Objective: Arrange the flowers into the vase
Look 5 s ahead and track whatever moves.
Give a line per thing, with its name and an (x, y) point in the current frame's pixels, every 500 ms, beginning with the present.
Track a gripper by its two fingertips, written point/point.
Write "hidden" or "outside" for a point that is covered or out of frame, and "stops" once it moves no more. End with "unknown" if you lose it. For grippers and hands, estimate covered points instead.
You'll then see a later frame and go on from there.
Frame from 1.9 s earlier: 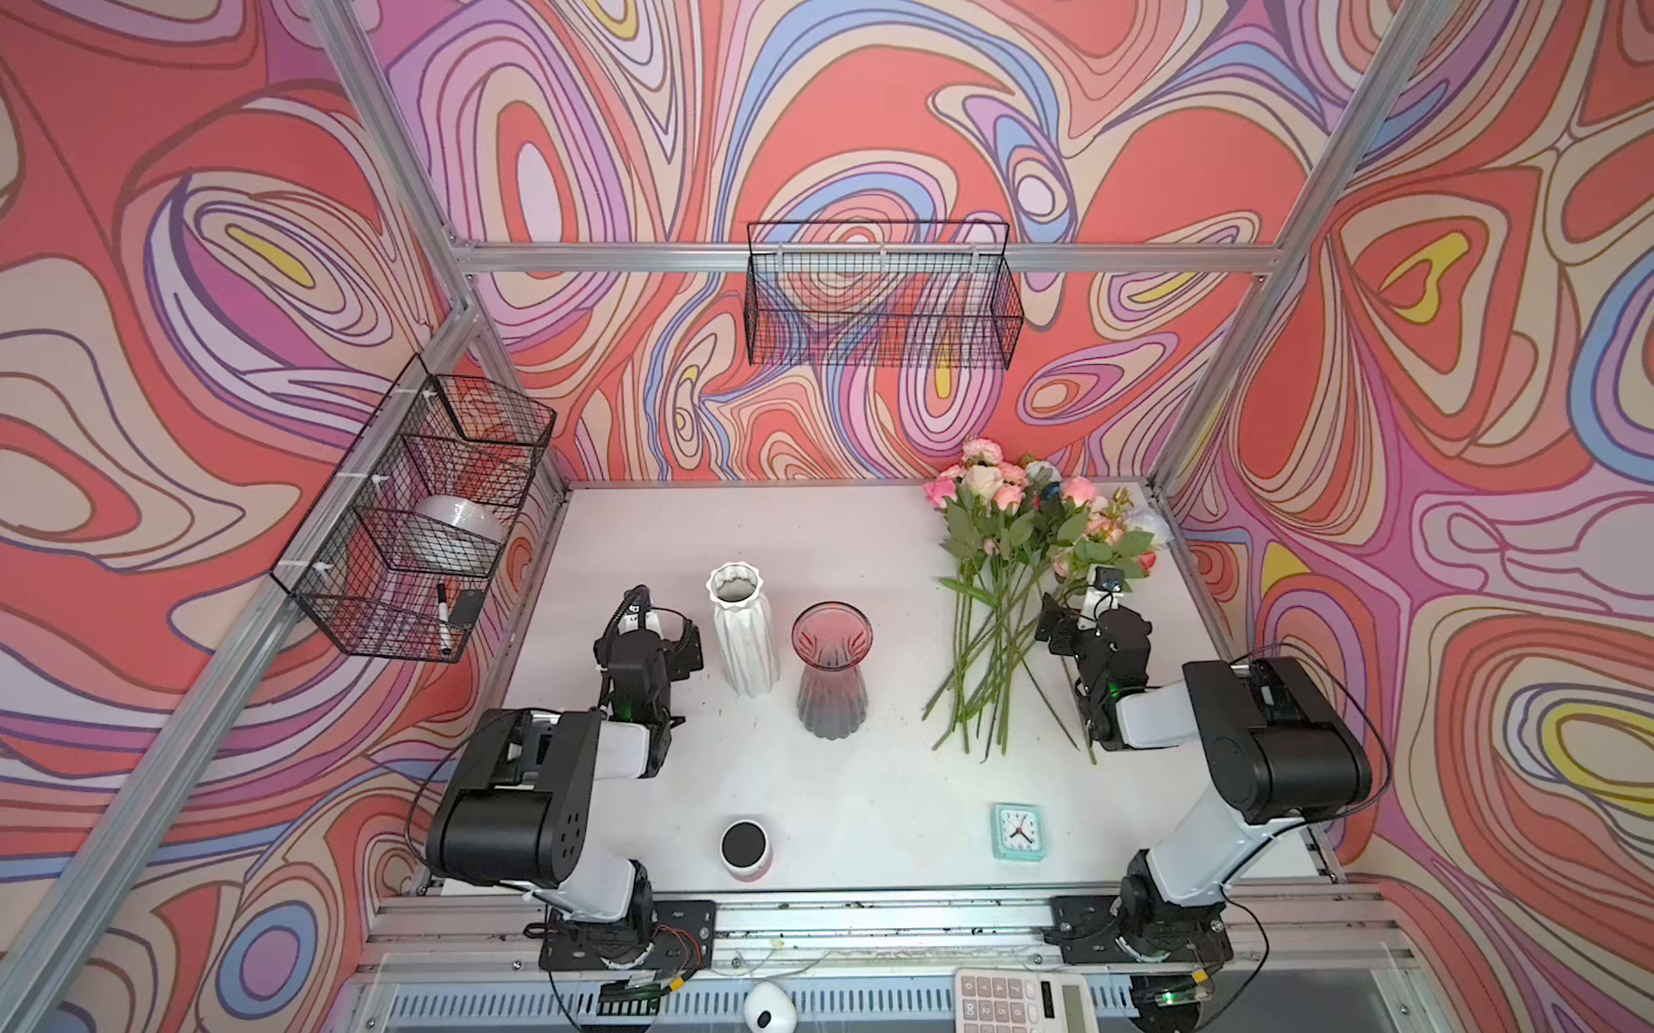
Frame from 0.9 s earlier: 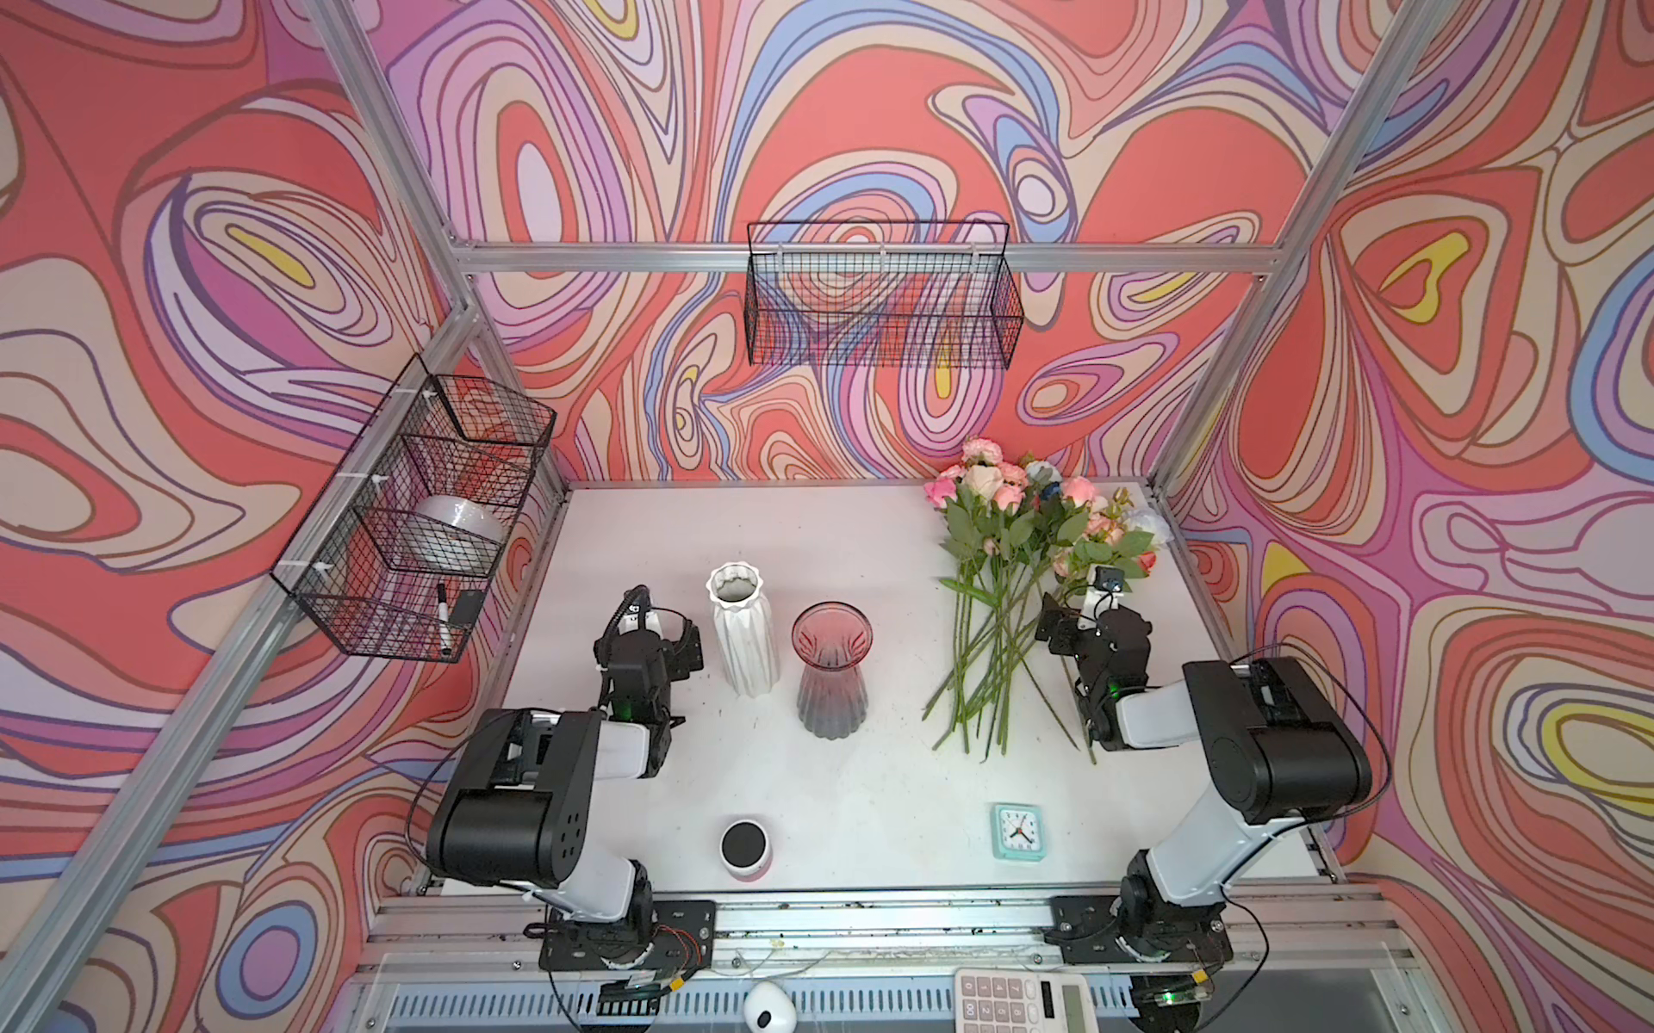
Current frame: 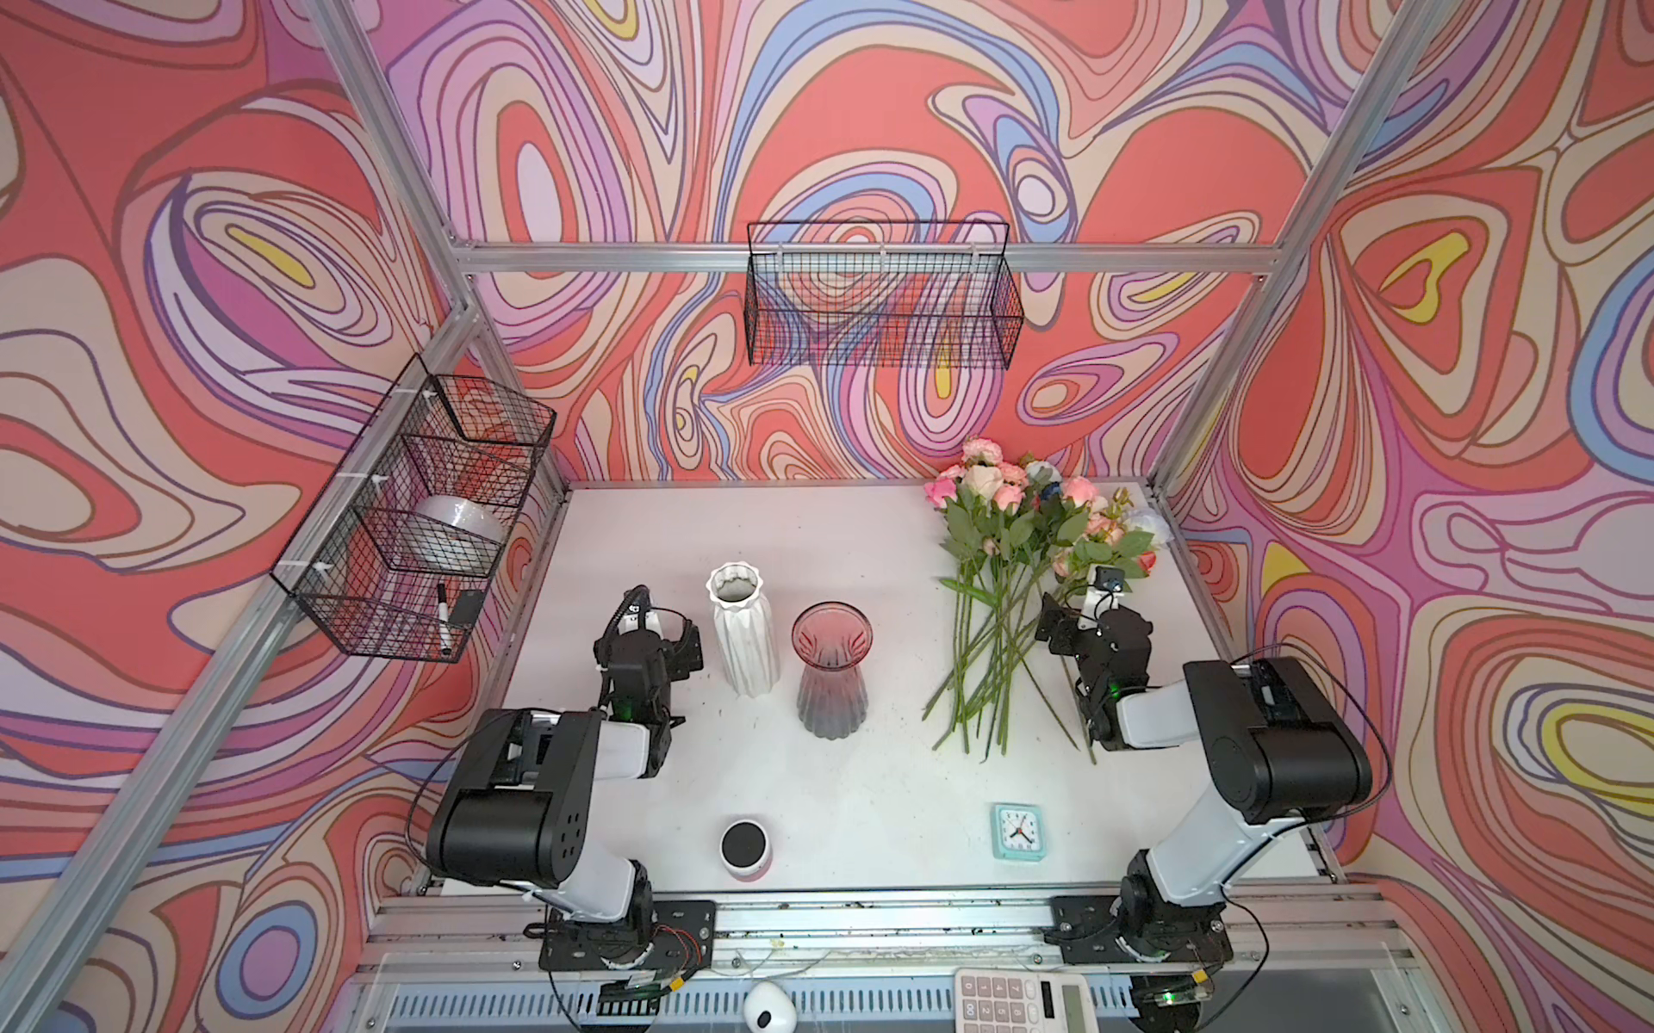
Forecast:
white ribbed vase: (742, 628) (742, 628) (742, 628) (742, 628) (742, 628) (742, 628) (742, 626) (743, 609) (756, 550) (766, 530) (775, 523)
robot's left gripper: (621, 629)/(685, 621) (610, 637)/(676, 626) (545, 610)/(607, 568) (565, 604)/(613, 554) (637, 625)/(679, 591) (701, 721)/(749, 696) (726, 717)/(764, 698) (734, 677)/(766, 663) (748, 612)/(775, 599) (769, 588)/(802, 574) (754, 619)/(795, 599)
robot's right gripper: (1045, 596)/(1103, 602) (1057, 574)/(1116, 583) (1104, 542)/(1153, 581) (1062, 562)/(1106, 594) (931, 603)/(976, 606) (924, 604)/(970, 602) (932, 600)/(979, 599) (935, 599)/(984, 598) (939, 606)/(987, 604) stops

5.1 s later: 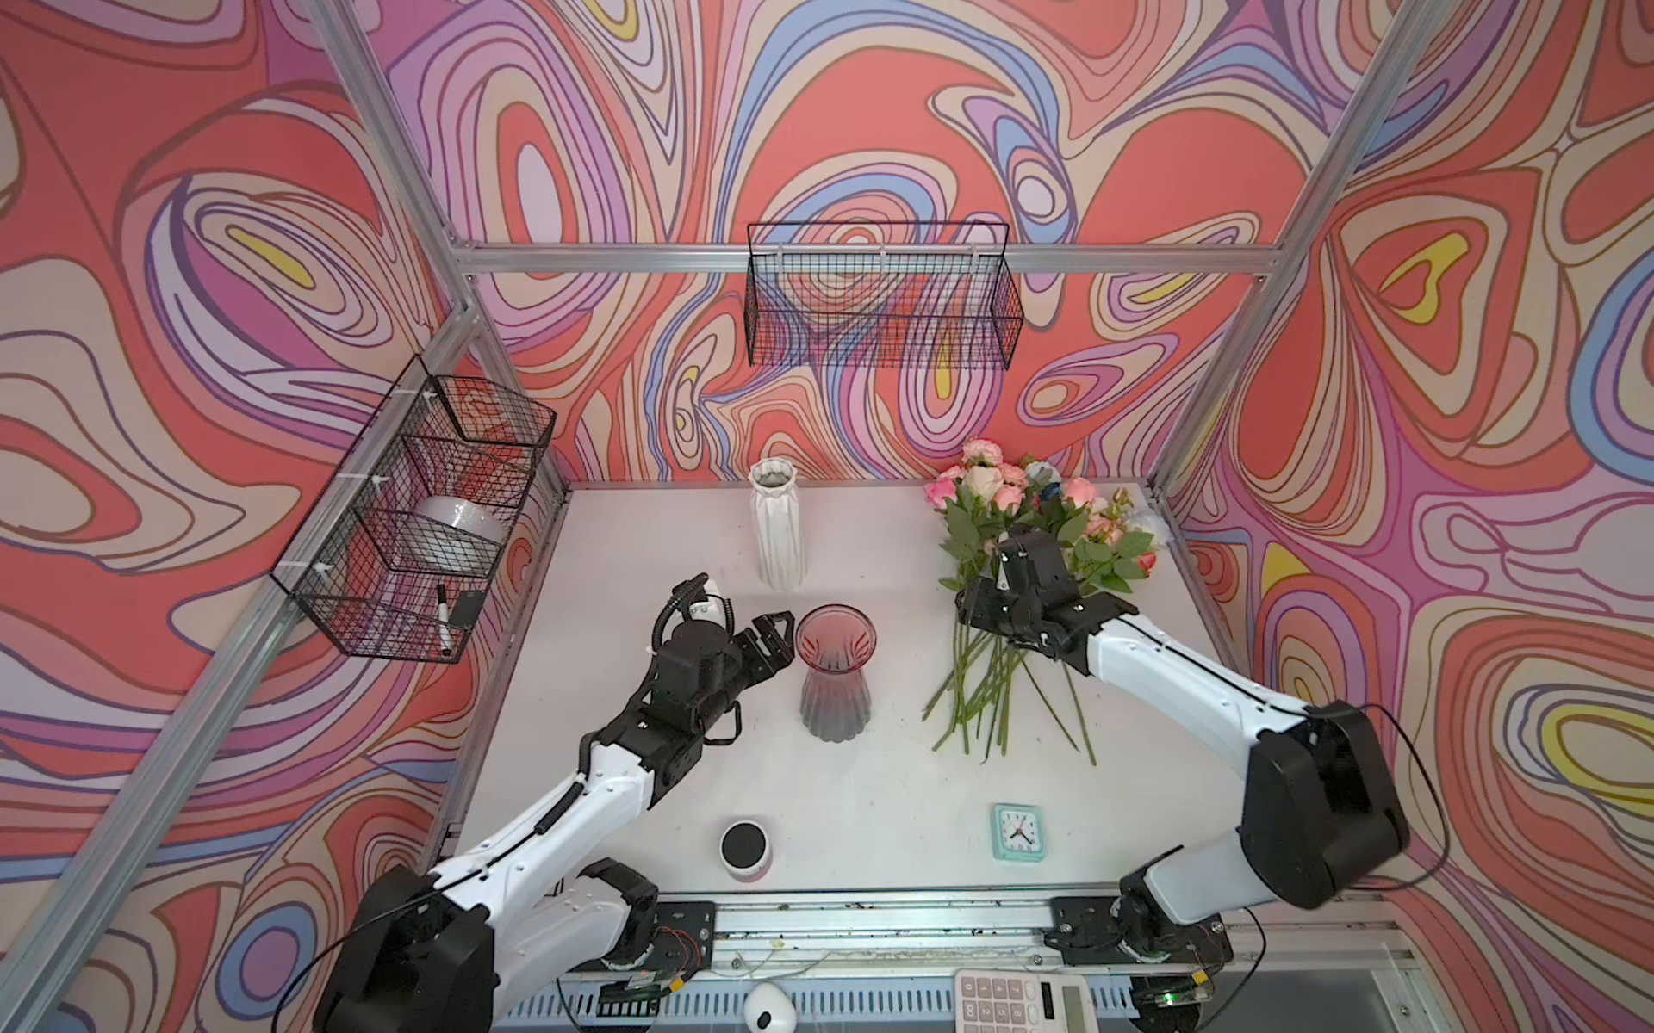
light pink rose: (1042, 568) (1045, 572) (1060, 589) (1060, 589) (1060, 589) (1060, 589) (1074, 548) (1091, 460) (1049, 341) (824, 382) (823, 484)
robot's left gripper: (748, 636)/(790, 615) (725, 696)/(764, 674) (722, 706)/(761, 683) (722, 711)/(760, 688) (721, 710)/(758, 687) (720, 713)/(758, 690) (720, 714)/(758, 691) (717, 702)/(756, 680) (709, 681)/(751, 664) (709, 692)/(753, 674) (716, 694)/(759, 678)
robot's right gripper: (957, 598)/(989, 607) (976, 598)/(1000, 601) (1017, 589)/(1034, 601) (1022, 610)/(1038, 622) (1037, 602)/(1052, 615) (1034, 603)/(1043, 611) (1048, 590)/(1048, 590) (1071, 506)/(1071, 506) (1003, 423)/(1003, 423) (825, 450)/(825, 450) (817, 565)/(822, 563)

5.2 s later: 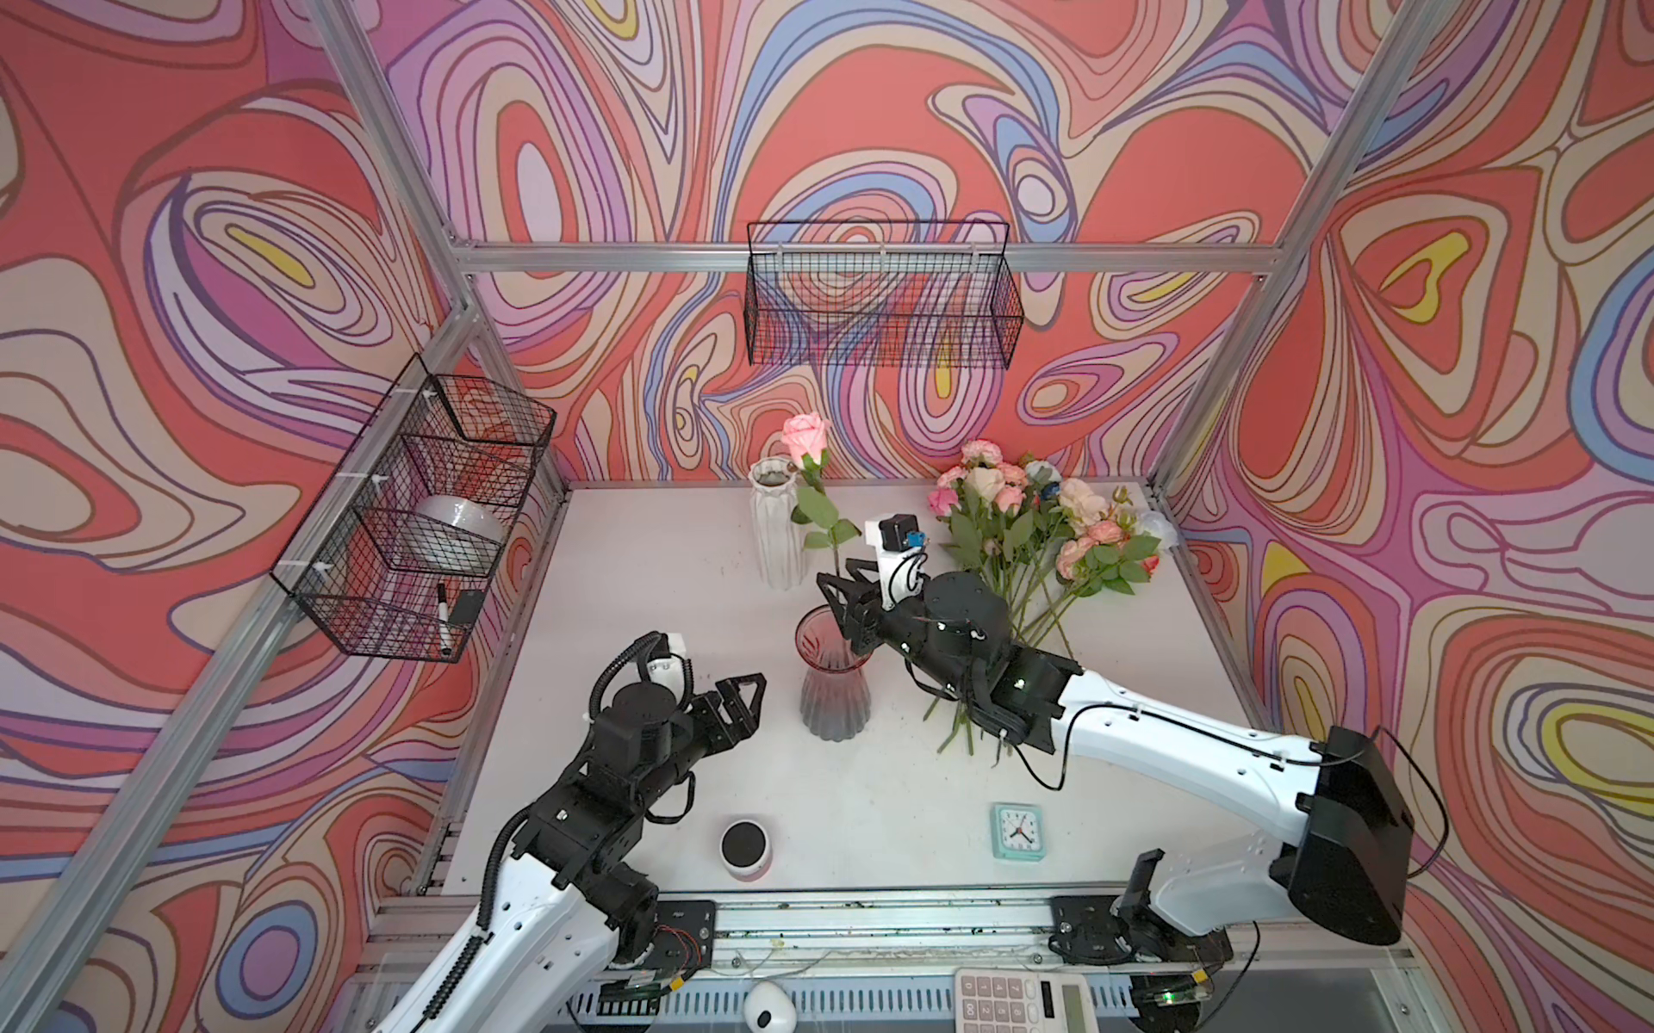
hot pink rose: (995, 594) (995, 594) (995, 594) (995, 594) (995, 594) (1005, 594) (1042, 553) (1064, 492) (953, 492) (843, 525) (801, 495)
robot's left gripper: (720, 695)/(763, 679) (724, 697)/(766, 682) (723, 698)/(765, 682) (723, 700)/(765, 684) (723, 702)/(765, 686) (724, 703)/(765, 686) (724, 699)/(765, 683) (736, 662)/(774, 655) (805, 631)/(825, 646) (826, 637)/(832, 651) (827, 642)/(827, 643)
robot's right gripper: (818, 577)/(843, 566) (869, 597)/(901, 589) (991, 601)/(1016, 610) (982, 581)/(999, 581) (987, 584)/(994, 584) (993, 588)/(993, 588) (1027, 550)/(1027, 550) (1055, 493)/(1055, 493) (938, 506)/(938, 506) (807, 565)/(807, 565) (797, 569)/(797, 569)

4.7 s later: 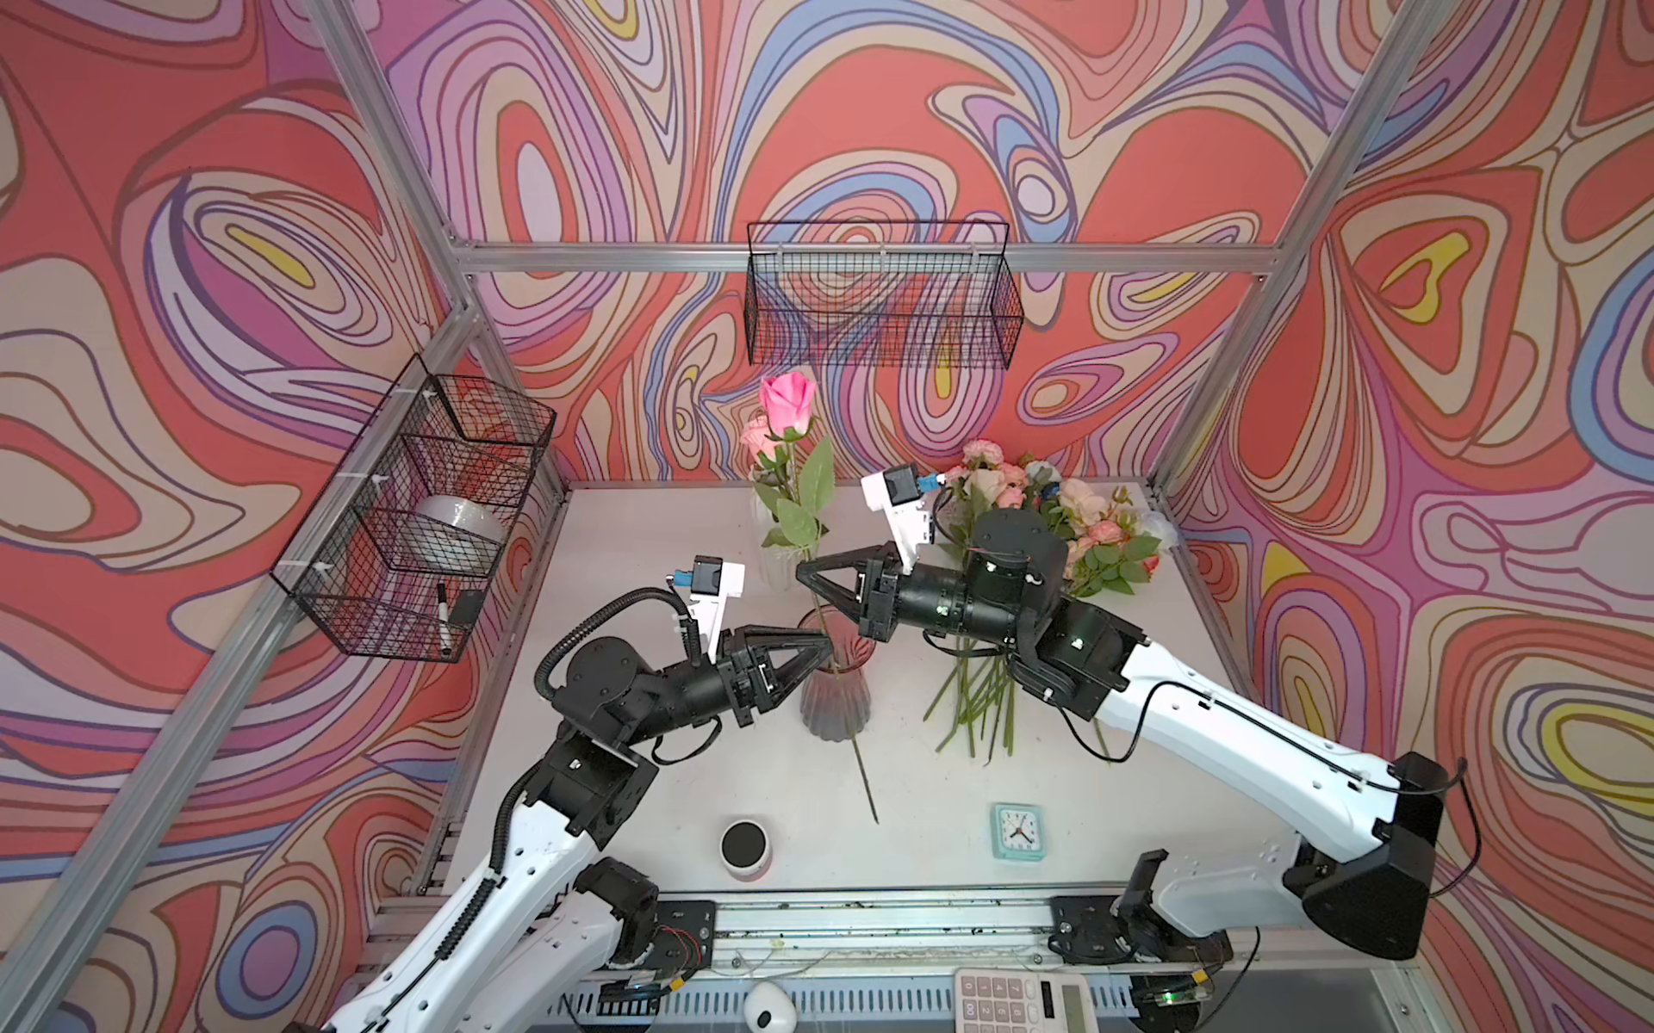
hot pink rose: (817, 537) (793, 475) (769, 412) (768, 416) (773, 499) (769, 542) (769, 554) stops
light pink rose with broad leaves: (998, 591) (998, 591) (998, 591) (998, 591) (998, 591) (998, 591) (998, 591) (998, 591) (999, 591) (1009, 583) (1007, 522)
robot's left gripper: (827, 641)/(831, 648) (825, 638)/(826, 639) (787, 554)/(788, 555) (790, 501)/(792, 503) (799, 590)/(801, 591) (767, 602)/(803, 610) (728, 634)/(771, 643) (730, 698)/(769, 699) stops
robot's right gripper: (799, 569)/(799, 569) (798, 567)/(799, 566) (878, 557)/(894, 539) (908, 567)/(928, 550) (904, 576)/(926, 560) (898, 584)/(928, 570) (962, 594)/(988, 601) (986, 607)/(1005, 614) (1000, 599)/(1006, 601) (1011, 590)/(1011, 590) (1034, 551)/(1034, 551)

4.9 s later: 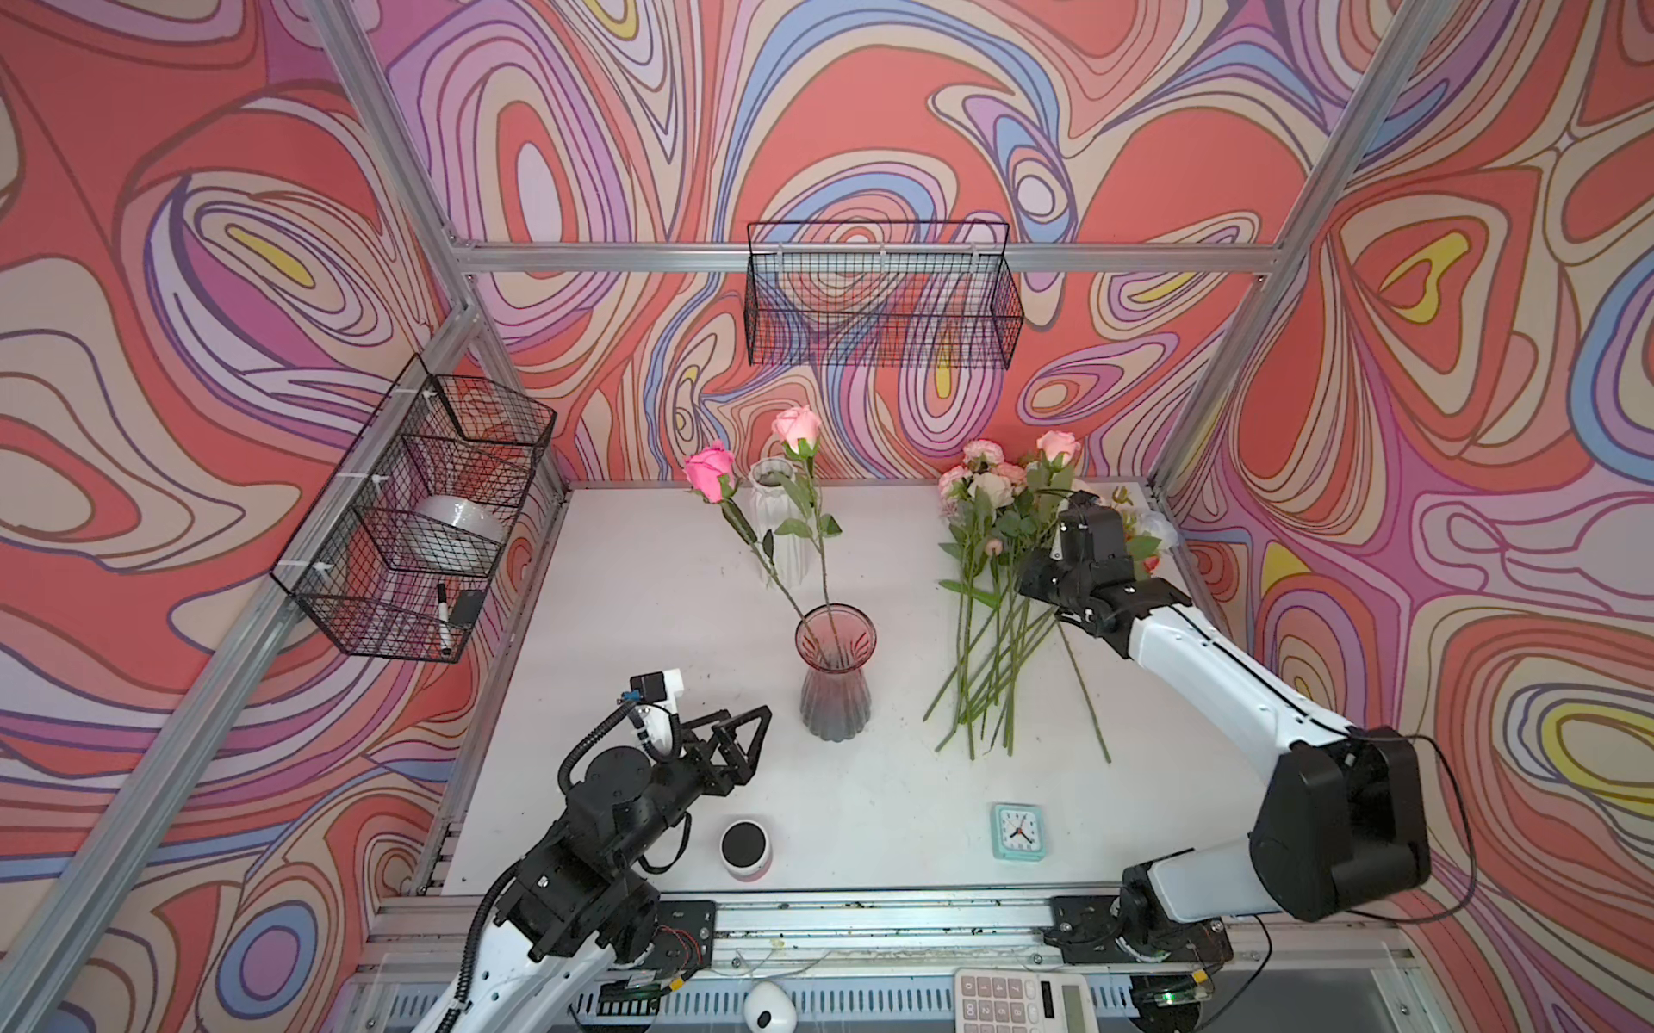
light pink rose with broad leaves: (1031, 553) (940, 440) (873, 351) (833, 444) (841, 509) (873, 543) (892, 545) stops
robot's right gripper: (1030, 566)/(1030, 566) (948, 497)/(948, 497) (869, 447)/(869, 447) (840, 497)/(840, 497) (828, 570)/(828, 570) (825, 623)/(857, 612) (907, 657)/(927, 650) (968, 643)/(979, 644) (948, 620)/(957, 622) (954, 623)/(960, 625) (972, 612)/(972, 612)

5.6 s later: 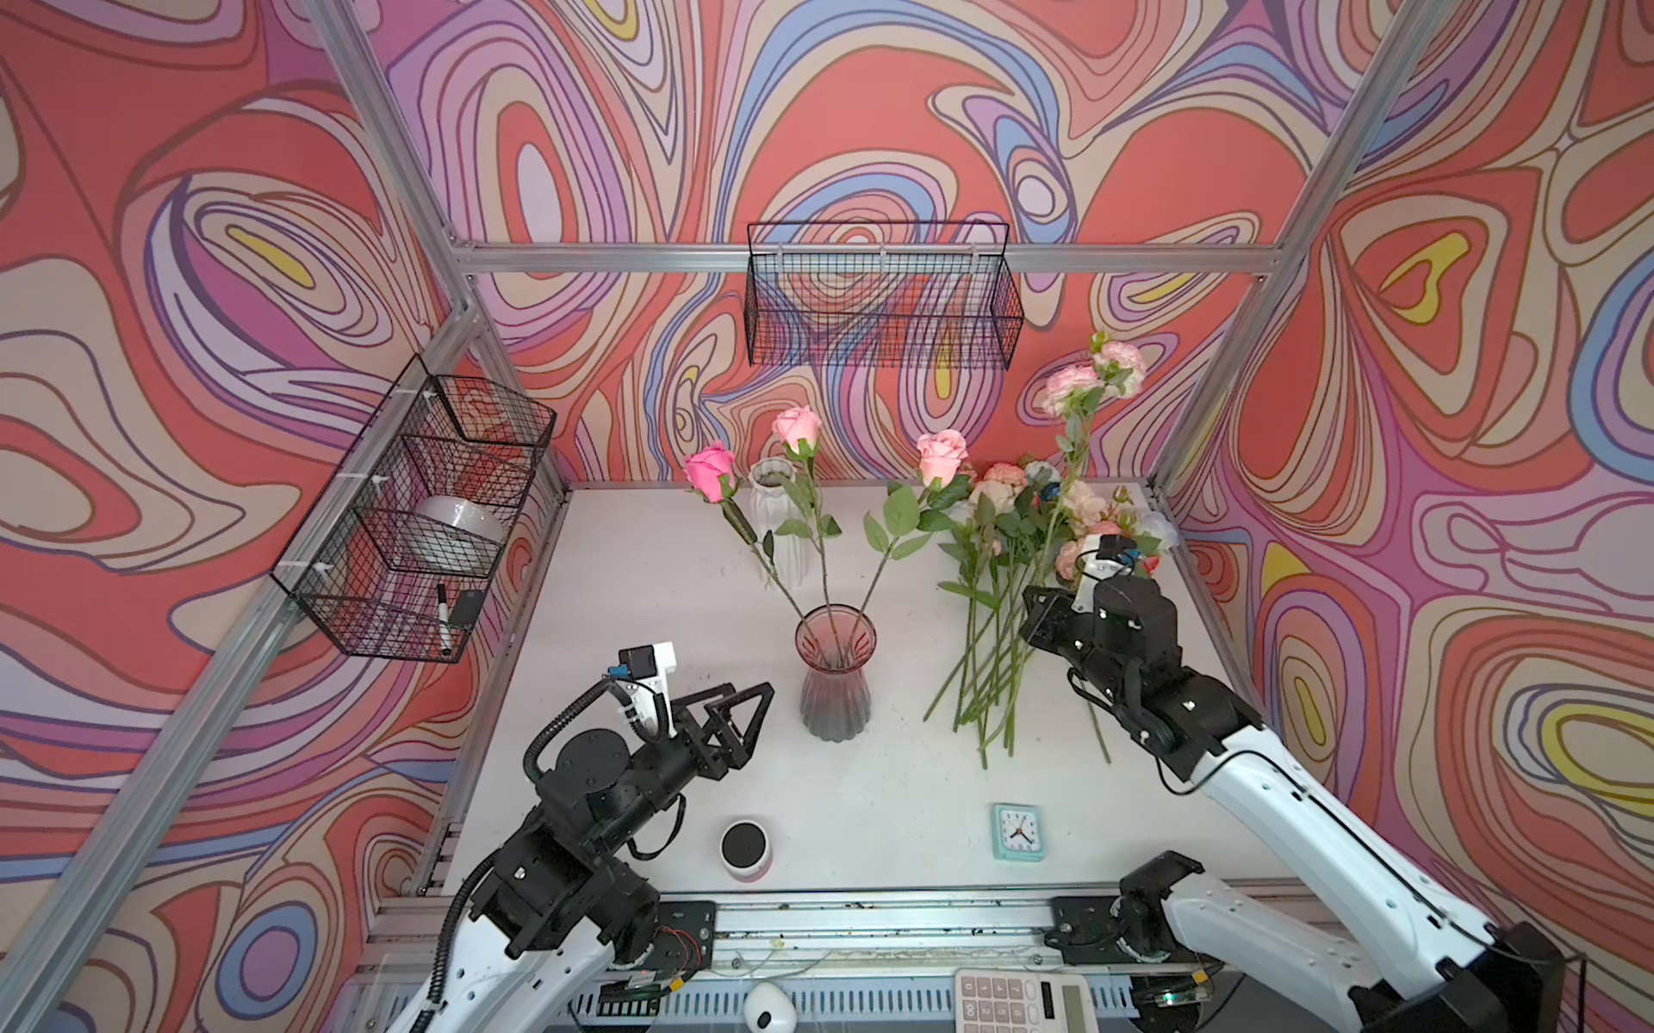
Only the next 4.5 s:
pale pink peony stem with multiple blooms: (1065, 486) (997, 387) (742, 443) (672, 466) (626, 382) (708, 294) (773, 336) (811, 442) (795, 477) (742, 486)
robot's left gripper: (734, 687)/(770, 688) (729, 657)/(761, 674) (759, 638)/(781, 668) (771, 632)/(780, 648) (778, 592)/(780, 595) (807, 511)/(810, 514) (827, 508)/(830, 510) (843, 587)/(846, 589) (811, 608)/(848, 621) (769, 620)/(814, 637)
robot's right gripper: (1028, 589)/(1028, 589) (1015, 555)/(1015, 555) (814, 660)/(814, 660) (782, 679)/(782, 679) (804, 695)/(824, 656) (897, 663)/(921, 627) (911, 665)/(936, 631) (910, 671)/(936, 638) (911, 673)/(938, 642) (912, 681)/(943, 660)

